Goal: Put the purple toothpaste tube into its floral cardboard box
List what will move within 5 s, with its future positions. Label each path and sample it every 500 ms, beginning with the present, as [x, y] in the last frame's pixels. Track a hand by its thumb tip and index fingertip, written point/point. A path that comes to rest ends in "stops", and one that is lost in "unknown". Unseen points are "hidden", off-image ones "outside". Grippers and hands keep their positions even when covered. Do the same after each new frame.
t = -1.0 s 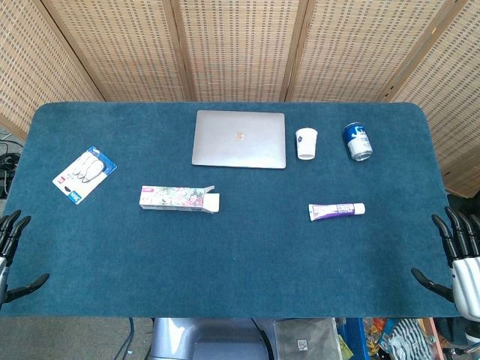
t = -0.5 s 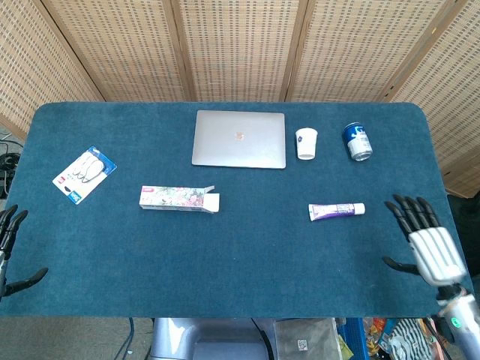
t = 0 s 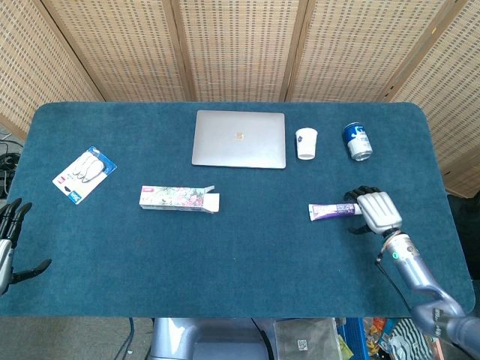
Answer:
purple toothpaste tube: [337, 211] [337, 211] [336, 210] [334, 206] [334, 210] [339, 213] [343, 210] [346, 188] [342, 171] [326, 181] [313, 193]
floral cardboard box: [179, 199] [179, 199] [179, 199] [179, 199] [179, 199] [180, 198] [185, 194] [214, 187] [241, 192] [252, 191] [262, 193]
left robot hand: [50, 260]/[31, 203] [50, 256]/[31, 200] [52, 254]/[33, 197] [68, 246]/[57, 190] [122, 224]/[135, 174] [162, 213]/[179, 172] [176, 207]/[186, 178] [202, 205]/[211, 175] [228, 211]/[238, 181] [239, 208]/[250, 178] [248, 208]/[261, 178]
right robot hand: [349, 230]/[345, 197] [341, 220]/[337, 195] [343, 217]/[340, 196] [342, 215]/[339, 196] [341, 217]/[339, 198] [347, 221]/[344, 201] [351, 217]/[349, 197] [356, 197]/[354, 176] [353, 180]/[348, 158] [334, 189]/[325, 167] [318, 196]/[306, 174]

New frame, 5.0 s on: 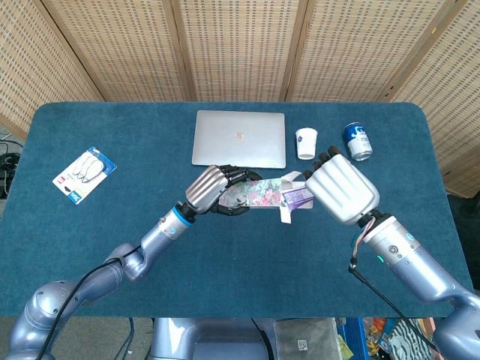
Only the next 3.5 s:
purple toothpaste tube: [313, 193] [308, 189] [307, 182] [298, 180] [290, 182] hidden hidden hidden
floral cardboard box: [262, 193] [263, 194] [263, 193] [263, 189] [264, 186] [255, 183] [224, 190] [215, 202]
left robot hand: [248, 208]/[261, 178] [250, 209]/[263, 180] [251, 209]/[262, 179] [254, 206]/[263, 175] [254, 204]/[262, 172] [242, 201]/[250, 170] [208, 203]/[221, 174] [197, 209]/[214, 172]
right robot hand: [318, 196]/[306, 174] [311, 192]/[297, 169] [313, 183]/[300, 158] [308, 184]/[295, 160] [313, 178]/[295, 143] [346, 167]/[319, 111] [394, 189]/[380, 132] [397, 209]/[388, 154]

